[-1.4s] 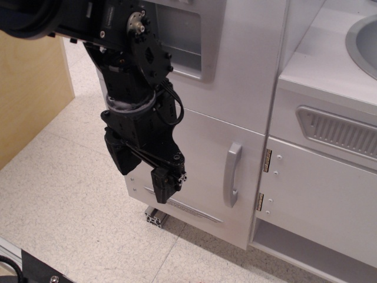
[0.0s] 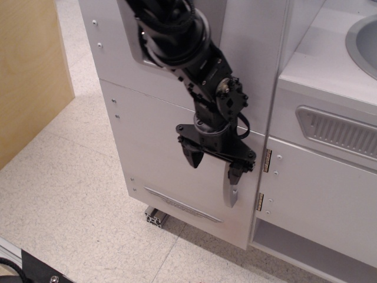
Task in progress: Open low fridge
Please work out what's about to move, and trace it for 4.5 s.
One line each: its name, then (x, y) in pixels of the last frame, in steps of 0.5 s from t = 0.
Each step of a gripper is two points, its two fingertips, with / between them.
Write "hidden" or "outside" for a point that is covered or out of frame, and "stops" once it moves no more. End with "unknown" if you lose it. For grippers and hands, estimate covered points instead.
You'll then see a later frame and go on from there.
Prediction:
white fridge door with gray handle: (185, 164) (181, 169) (177, 173) (167, 183) (166, 183) (166, 183) (162, 187) (119, 202) (88, 198) (67, 190)
black robot gripper: (195, 167)/(234, 184) (194, 179)/(222, 192) (194, 191)/(209, 200) (168, 193)/(184, 204) (156, 147)/(191, 172) (200, 151)/(237, 173) (199, 173)/(231, 197) (136, 193)/(165, 220) (88, 179)/(114, 205) (52, 161)/(77, 185)

